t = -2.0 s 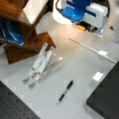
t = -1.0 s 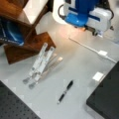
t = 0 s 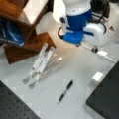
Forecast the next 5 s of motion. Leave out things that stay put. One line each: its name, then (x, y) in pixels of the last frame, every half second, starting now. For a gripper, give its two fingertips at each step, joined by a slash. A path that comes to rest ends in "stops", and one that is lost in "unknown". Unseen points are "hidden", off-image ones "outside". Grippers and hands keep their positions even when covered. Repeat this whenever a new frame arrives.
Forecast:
gripper: (79, 46)/(94, 51) (82, 53)/(97, 56) (87, 62)/(100, 63) (91, 68)/(104, 68) (92, 74)/(104, 73) (93, 77)/(104, 75) (94, 76)/(104, 73) (96, 78)/(106, 74) (97, 79)/(107, 75) (95, 79)/(106, 76) (95, 79)/(101, 77)

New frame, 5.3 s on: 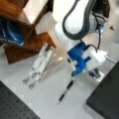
black box lid with white tab: (111, 95) (111, 95) (112, 94) (113, 93) (115, 92) (116, 93) (117, 96) (117, 97) hidden hidden hidden
gripper: (97, 79)/(99, 78) (99, 78)/(99, 78) (101, 75)/(102, 74) (104, 73)/(104, 73) (109, 70)/(110, 69) (114, 68)/(114, 67) outside outside outside outside outside

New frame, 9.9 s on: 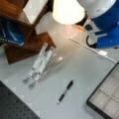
gripper: outside (108, 42)/outside (103, 35)/outside (105, 27)/outside (108, 25)/outside (109, 26)/outside (107, 28)/outside (105, 30)/outside (108, 32)/(116, 36) (111, 36)/(111, 36) (110, 41)/(110, 41)

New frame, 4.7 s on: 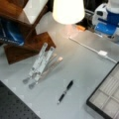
gripper: (110, 37)/(111, 37) (109, 43)/(109, 43) (108, 49)/(108, 49) (107, 54)/(107, 54) (108, 55)/(108, 55) (107, 55)/(107, 55) (106, 54)/(106, 54) (106, 56)/(107, 56) (106, 56)/(106, 56) (109, 45)/(109, 45) (110, 40)/(110, 40)

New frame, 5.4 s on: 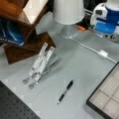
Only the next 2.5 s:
gripper: (109, 37)/(109, 37) (103, 35)/(113, 38) (99, 36)/(115, 41) (95, 38)/(111, 44) (90, 35)/(106, 41) (86, 32)/(103, 38)

